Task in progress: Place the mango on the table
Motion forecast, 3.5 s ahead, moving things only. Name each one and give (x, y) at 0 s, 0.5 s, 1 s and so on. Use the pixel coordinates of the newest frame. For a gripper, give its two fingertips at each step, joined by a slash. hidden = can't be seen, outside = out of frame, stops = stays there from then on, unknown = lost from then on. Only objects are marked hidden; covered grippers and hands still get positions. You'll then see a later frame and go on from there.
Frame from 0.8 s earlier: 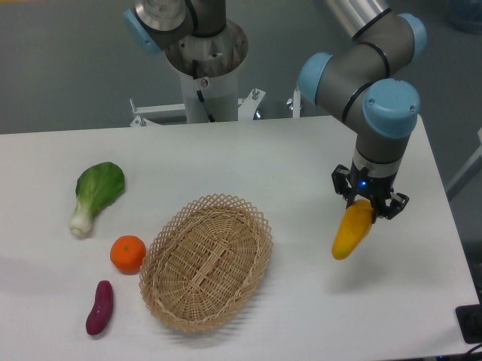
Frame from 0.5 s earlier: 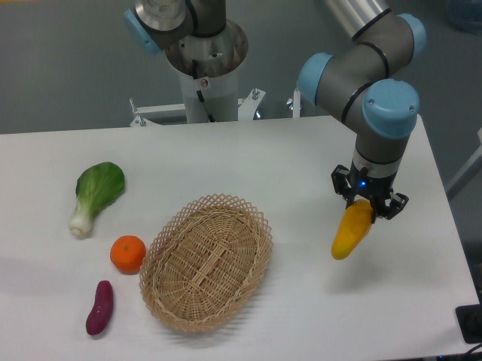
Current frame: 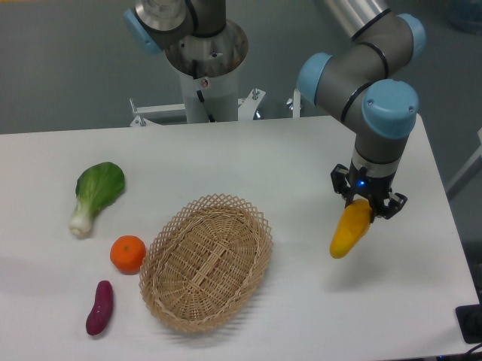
yellow mango: (350, 228) (325, 202) (291, 176) (284, 171) (277, 167) (279, 171) stops
gripper: (369, 216)/(356, 210) (343, 196)/(334, 188) (313, 174)/(306, 165) (297, 169)/(288, 150) (303, 174)/(287, 143) (332, 186)/(311, 155) (370, 204)/(340, 175) (395, 215)/(360, 188)

